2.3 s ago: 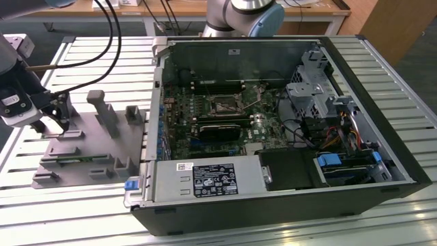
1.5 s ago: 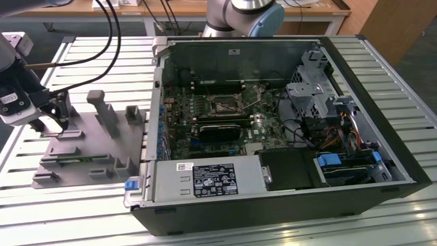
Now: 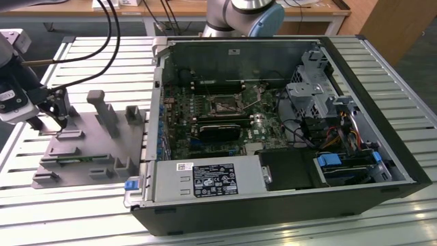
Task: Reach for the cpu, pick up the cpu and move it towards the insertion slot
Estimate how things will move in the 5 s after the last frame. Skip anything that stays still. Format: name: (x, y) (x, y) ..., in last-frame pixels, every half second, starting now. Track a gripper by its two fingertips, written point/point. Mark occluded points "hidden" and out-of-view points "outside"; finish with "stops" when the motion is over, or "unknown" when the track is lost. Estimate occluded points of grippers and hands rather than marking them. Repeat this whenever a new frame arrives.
silver square CPU: (50, 124) (49, 124) (49, 124) (49, 124) (48, 123) (48, 123) (47, 122) (46, 121) (45, 120) (44, 118) (42, 117)
gripper: (64, 125)/(42, 127) (63, 124)/(41, 126) (63, 124)/(41, 125) (62, 123)/(40, 125) (62, 123)/(40, 124) (62, 122)/(39, 124) (61, 121)/(39, 123) (60, 121)/(38, 122) (60, 120)/(37, 121) (58, 118)/(36, 120) (57, 116)/(34, 118)

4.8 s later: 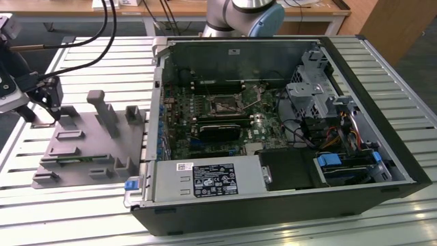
silver square CPU: (43, 118) (41, 115) (39, 113) (36, 110) (34, 108) (32, 105) (29, 101) (25, 98) (22, 94) (19, 90) (16, 86)
gripper: (57, 117)/(34, 119) (56, 115)/(32, 116) (54, 113)/(30, 114) (52, 110)/(28, 112) (50, 107)/(25, 109) (47, 104)/(22, 106) (44, 101)/(19, 102) (41, 97)/(15, 98) (38, 93)/(12, 95) (35, 90)/(9, 91) (32, 85)/(4, 87)

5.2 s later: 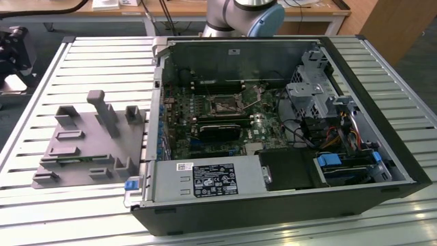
silver square CPU: (15, 85) (12, 81) (9, 78) (7, 75) (5, 72) (6, 71) (9, 70) (14, 69) (19, 69) (26, 69) (32, 69)
gripper: (31, 84)/(3, 85) (27, 80)/outside (25, 77)/outside (23, 74)/outside (21, 71)/outside (21, 69)/outside (25, 69)/outside (31, 69)/(2, 70) (37, 68)/(7, 70) (43, 68)/(14, 70) (49, 68)/(20, 69)

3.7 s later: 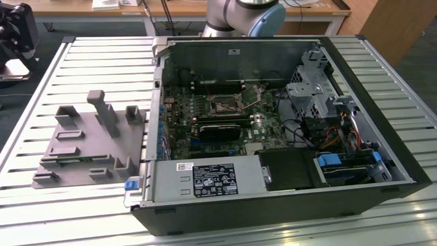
silver square CPU: (16, 69) (22, 69) (28, 69) (34, 69) (40, 68) (46, 68) (52, 68) (58, 67) (63, 67) (67, 67) (73, 67)
gripper: (33, 69)/(4, 70) (39, 68)/(10, 70) (46, 68)/(17, 70) (51, 68)/(22, 69) (57, 68)/(29, 69) (64, 68)/(36, 69) (69, 68)/(40, 69) (74, 68)/(46, 69) (79, 67)/(51, 69) (84, 67)/(56, 69) (89, 67)/(61, 68)

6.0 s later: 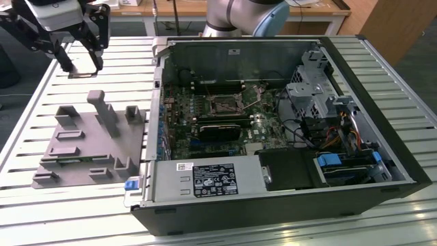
silver square CPU: (83, 67) (89, 67) (95, 67) (101, 66) (108, 66) (114, 66) (119, 66) (125, 65) (131, 65) (138, 64) (145, 64)
gripper: (99, 67)/(72, 68) (104, 67)/(77, 68) (110, 67)/(83, 68) (116, 67)/(89, 68) (122, 66)/(96, 68) (129, 66)/(102, 67) (134, 66)/(108, 67) (140, 65)/(114, 66) (146, 65)/(121, 66) (152, 64)/(127, 65) (159, 64)/(133, 65)

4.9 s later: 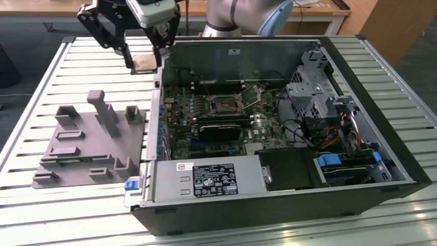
silver square CPU: (144, 64) (149, 64) (156, 63) (162, 63) (169, 62) (174, 62) (178, 61) (183, 60) (188, 60) (194, 59) (200, 57)
gripper: (157, 64)/(132, 65) (163, 64)/(138, 65) (169, 63)/(144, 64) (175, 63)/(150, 64) (181, 63)/(156, 64) (186, 62)/(162, 64) (191, 62)/(167, 63) (196, 61)/(172, 62) (201, 60)/(177, 61) (206, 59)/(183, 60) (211, 58)/(188, 59)

